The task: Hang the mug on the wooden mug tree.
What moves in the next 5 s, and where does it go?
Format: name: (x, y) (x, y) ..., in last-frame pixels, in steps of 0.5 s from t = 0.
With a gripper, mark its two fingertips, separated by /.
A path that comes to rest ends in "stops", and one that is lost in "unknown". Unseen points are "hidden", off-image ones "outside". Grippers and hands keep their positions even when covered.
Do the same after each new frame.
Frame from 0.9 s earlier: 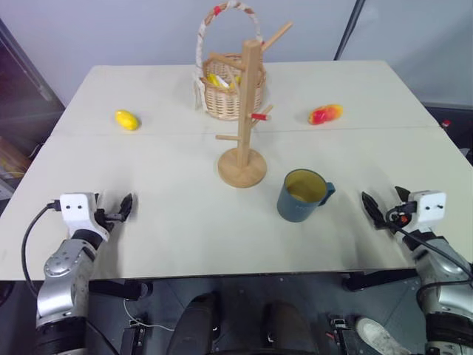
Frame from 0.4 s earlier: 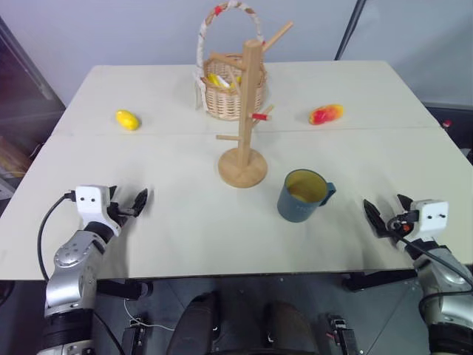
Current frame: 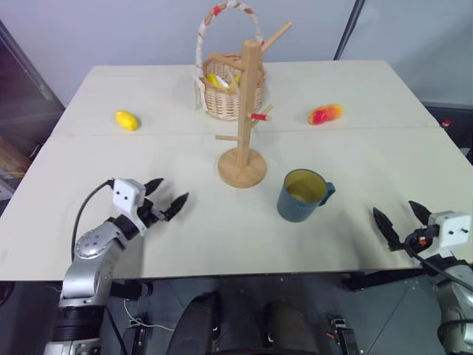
blue mug with yellow interior: (303, 195) (303, 195) (303, 195) (301, 194) (299, 193) (292, 186) (278, 170) (261, 151) (257, 141) (243, 142) (258, 141)
left gripper: (163, 178)/(188, 192) (211, 194)/(228, 220) (217, 195)/(235, 222) (217, 193)/(235, 220) (217, 191)/(236, 219) (215, 183)/(234, 212) (210, 167)/(228, 197) (207, 161)/(226, 192) (208, 139)/(229, 171) (207, 134)/(229, 166) (196, 133)/(219, 162)
right gripper: (373, 207)/(409, 200) (337, 200)/(370, 189) (321, 197)/(351, 181) (315, 194)/(341, 178) (308, 192)/(330, 175) (303, 177)/(314, 165) (291, 151)/(296, 143) (276, 128)/(279, 121) (271, 119)/(274, 113) (257, 121)/(260, 115) (272, 114)/(288, 86)

